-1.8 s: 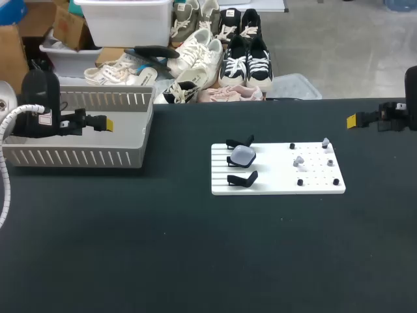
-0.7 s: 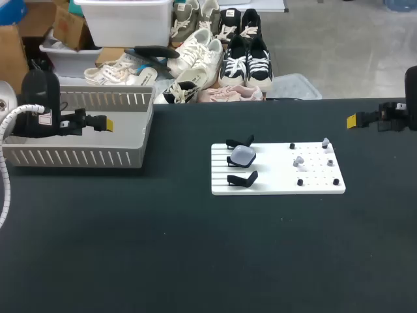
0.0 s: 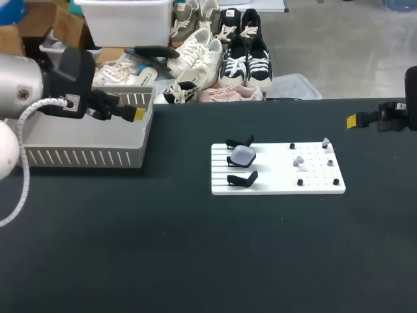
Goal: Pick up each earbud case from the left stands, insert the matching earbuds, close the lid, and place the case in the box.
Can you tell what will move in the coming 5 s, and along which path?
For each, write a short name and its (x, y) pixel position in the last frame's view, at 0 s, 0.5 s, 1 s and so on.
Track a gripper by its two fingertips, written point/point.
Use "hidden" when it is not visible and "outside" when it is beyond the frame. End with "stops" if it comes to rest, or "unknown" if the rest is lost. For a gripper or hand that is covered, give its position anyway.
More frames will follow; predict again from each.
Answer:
robot's left gripper: (118, 101)/(142, 114) (161, 102)/(171, 128) (194, 122)/(196, 149) (211, 133)/(212, 159) (220, 142)/(219, 163) (226, 143)/(226, 162) (230, 145)/(230, 162) (236, 148)/(237, 161) (238, 148)/(239, 161) (239, 150)/(240, 161) (240, 151)/(240, 161)

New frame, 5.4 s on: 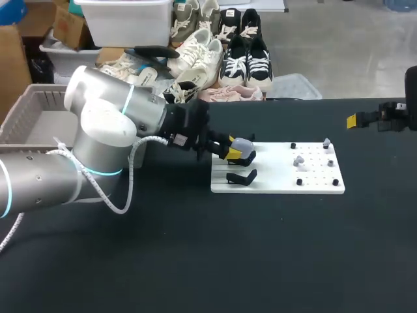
lavender earbud case: (241, 148) (241, 136) (246, 138) (251, 140) (257, 141) (262, 142) (265, 143) stops
robot's left gripper: (239, 148)/(239, 155) (240, 135)/(239, 143) (245, 137)/(244, 146) (243, 137)/(243, 146) (248, 139)/(248, 148) (262, 141)/(262, 150) stops
robot's right gripper: (350, 124)/(378, 126) (350, 124)/(378, 126) (350, 124)/(378, 126) (350, 124)/(378, 126) (349, 124)/(378, 126) (342, 126)/(369, 119) (312, 147)/(338, 131) (289, 156)/(315, 137) (276, 152)/(303, 134) (270, 150)/(298, 134) (271, 149)/(298, 133)

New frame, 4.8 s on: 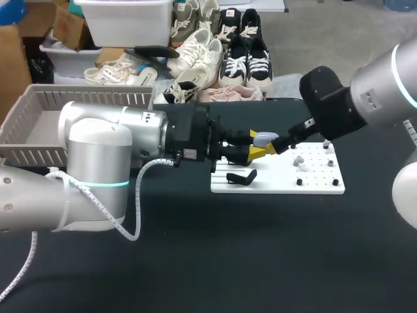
lavender earbud case: (266, 143) (266, 142) (266, 141) (266, 140) (263, 141) (257, 143) stops
robot's left gripper: (265, 141)/(265, 150) (265, 141)/(265, 150) (264, 141)/(264, 150) (265, 141)/(265, 150) (262, 143)/(262, 152) (255, 145)/(255, 154) stops
robot's right gripper: (271, 149)/(299, 133) (269, 149)/(297, 133) (270, 144)/(298, 129) (270, 127)/(297, 109) (303, 123)/(332, 100) (320, 134)/(351, 111) (316, 141)/(348, 120) (318, 143)/(340, 130) (322, 145)/(336, 137) (322, 143)/(336, 136) (321, 142)/(335, 136)

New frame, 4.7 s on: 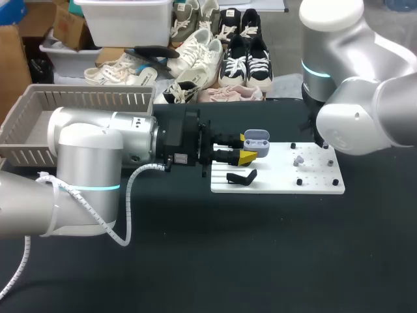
lavender earbud: (326, 142) hidden hidden hidden hidden hidden hidden (328, 141) (328, 147) (324, 154) (321, 159)
robot's right gripper: (323, 143)/(337, 138) (322, 142)/(335, 138) (323, 144)/(335, 140) (324, 145)/(335, 141) (327, 145)/(332, 143) (327, 144)/(333, 142) (330, 138)/(336, 136) (323, 149)/(330, 147) (326, 153)/(333, 150) (321, 156)/(329, 155) (320, 161)/(327, 162)

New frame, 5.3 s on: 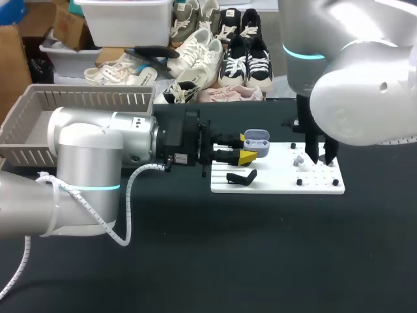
lavender earbud: (322, 158) (303, 146) (285, 134) (274, 135) (262, 136) (258, 137) (258, 138) (259, 139) (259, 140) stops
robot's right gripper: (320, 161)/(327, 162) (319, 152)/(326, 154) (284, 136)/(292, 138) (259, 135)/(266, 137) (258, 135)/(265, 137) (258, 136)/(265, 138) (257, 139)/(264, 140) (258, 138)/(265, 140) (259, 140)/(266, 142) (259, 142)/(265, 144) (260, 132)/(274, 137)

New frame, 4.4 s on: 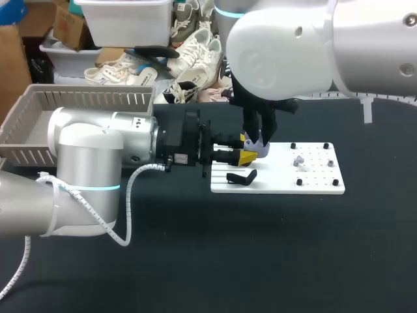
robot's right gripper: (259, 142)/(266, 144) (255, 135)/(270, 139) (280, 128)/(301, 132) (311, 133)/(334, 138) (311, 144)/(335, 152) (296, 150)/(320, 160) (295, 155)/(313, 162) (295, 154)/(313, 161) (294, 157)/(310, 163) (294, 158)/(309, 164) (295, 160)/(307, 164)

